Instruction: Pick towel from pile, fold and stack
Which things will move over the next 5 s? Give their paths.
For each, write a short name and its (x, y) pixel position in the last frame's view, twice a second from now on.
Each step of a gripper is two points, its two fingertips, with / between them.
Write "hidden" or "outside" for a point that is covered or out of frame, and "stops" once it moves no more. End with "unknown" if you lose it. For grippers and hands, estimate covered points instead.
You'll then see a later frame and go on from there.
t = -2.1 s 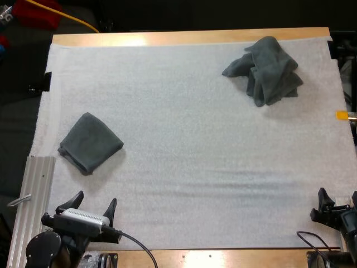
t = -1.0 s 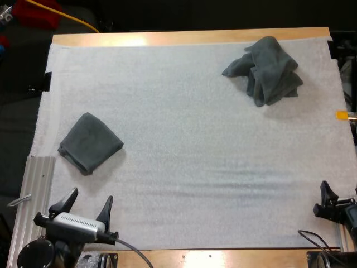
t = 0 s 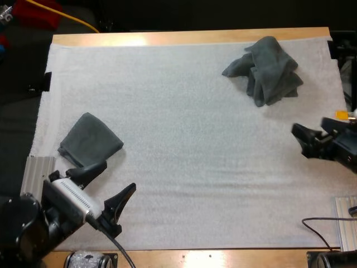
gray towel: (270, 70) (270, 70) (270, 70) (270, 70) (270, 70) (270, 70) (270, 68) (265, 70) (249, 82) (234, 93) (210, 115)
robot's left gripper: (108, 168)/(133, 186) (115, 161)/(138, 179) (115, 162)/(138, 178) (118, 164)/(140, 181) (119, 167)/(140, 183) (119, 169)/(140, 185) (119, 169)/(140, 185) (119, 169)/(140, 185) (122, 171)/(142, 187) stops
robot's right gripper: (294, 129)/(324, 114) (272, 107)/(302, 95) (266, 94)/(294, 84) (257, 93)/(283, 84) (255, 94)/(279, 86) (256, 88)/(274, 84) (266, 87)/(267, 86) (279, 54)/(280, 53) (291, 20)/(292, 20) (254, 66)/(255, 65) (214, 102)/(214, 101)

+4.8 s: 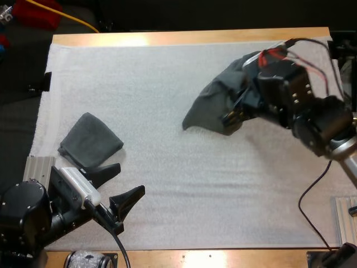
gray towel: (224, 99) (188, 138) (192, 149) (206, 154) (220, 159) (223, 160) stops
robot's right gripper: (230, 88)/(230, 87) (191, 123)/(191, 122) (191, 136)/(191, 135) (219, 160)/(219, 159) (224, 169)/(225, 166) (223, 178)/(239, 153) (241, 182)/(264, 158) (238, 191)/(262, 168) (243, 207)/(267, 188) (234, 216)/(259, 205) (226, 217)/(251, 215)

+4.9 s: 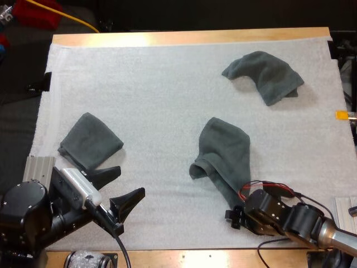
robot's left gripper: (122, 174)/(142, 190) (122, 174)/(142, 190) (122, 176)/(142, 191) (122, 176)/(142, 191) (124, 186)/(143, 198) (129, 204)/(148, 211) (132, 206)/(149, 213) stops
robot's right gripper: (228, 217)/(252, 214) (227, 210)/(251, 212) (227, 205)/(248, 210) (223, 199)/(242, 206) (222, 200)/(242, 207) (229, 203)/(242, 207) (239, 207)/(240, 207) (251, 209)/(252, 209) (276, 222)/(276, 221) (239, 215)/(250, 208) (238, 218)/(250, 208)

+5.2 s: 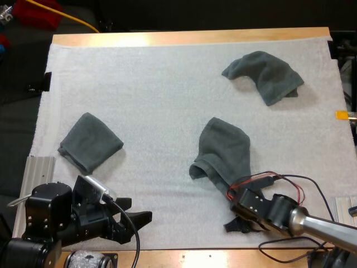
gray towel: (224, 161) (224, 161) (225, 161) (226, 162) (229, 167) (232, 172) (235, 176) (236, 175) (230, 170) (212, 162) (197, 160)
robot's left gripper: (133, 205)/(150, 213) (133, 204)/(150, 212) (134, 204)/(151, 212) (135, 206)/(152, 215) (137, 207)/(154, 219) (145, 204)/(161, 217) (165, 197)/(181, 204) (177, 200)/(193, 209) (176, 200)/(192, 209) (166, 195)/(183, 208) (162, 197)/(179, 211)
robot's right gripper: (241, 219)/(252, 211) (236, 214)/(249, 206) (244, 209)/(246, 208) (252, 211)/(254, 210) (270, 238)/(272, 236) (274, 238)/(275, 236) (274, 238)/(275, 236) (291, 233)/(293, 231) (240, 190)/(242, 188) (203, 158)/(206, 156) (205, 167)/(207, 165)

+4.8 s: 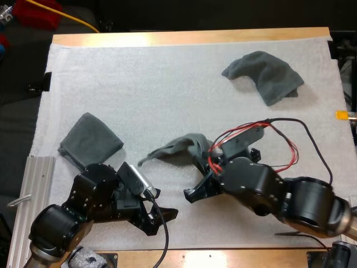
gray towel: (192, 155) (205, 166) (215, 175) stops
robot's left gripper: (162, 197)/(179, 211) (162, 197)/(178, 211) (158, 193)/(176, 207) (156, 191)/(175, 204) (165, 185)/(185, 193) (165, 177)/(186, 181) (167, 177)/(185, 174) (173, 178)/(189, 174) (174, 179)/(189, 175) (175, 183)/(190, 177) (181, 181)/(191, 177)
robot's right gripper: (193, 155)/(196, 153) (227, 178)/(229, 176) (257, 211)/(258, 209) stops

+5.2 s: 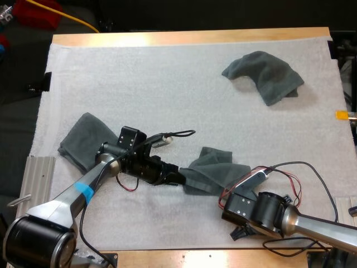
gray towel: (218, 176) (211, 174) (199, 166) (191, 162) (192, 174) (194, 190) (191, 205) (192, 209) (194, 200) (197, 186) (196, 174)
robot's left gripper: (183, 181)/(188, 178) (178, 184)/(179, 183) (171, 162)/(172, 163) (164, 163)/(165, 163) (158, 174)/(158, 174) (156, 189)/(157, 190) (150, 206)/(151, 207) (148, 216)/(149, 217) (164, 189)/(165, 189) (171, 165)/(172, 165) (173, 143)/(174, 143)
robot's right gripper: (257, 212)/(258, 210) (254, 206)/(256, 204) (235, 176)/(236, 174) (226, 163)/(228, 161) (232, 173)/(234, 171) (240, 190)/(242, 188) (236, 206)/(238, 204) (244, 212)/(246, 210) (255, 186)/(257, 184) (248, 160)/(250, 158) (242, 143)/(244, 142)

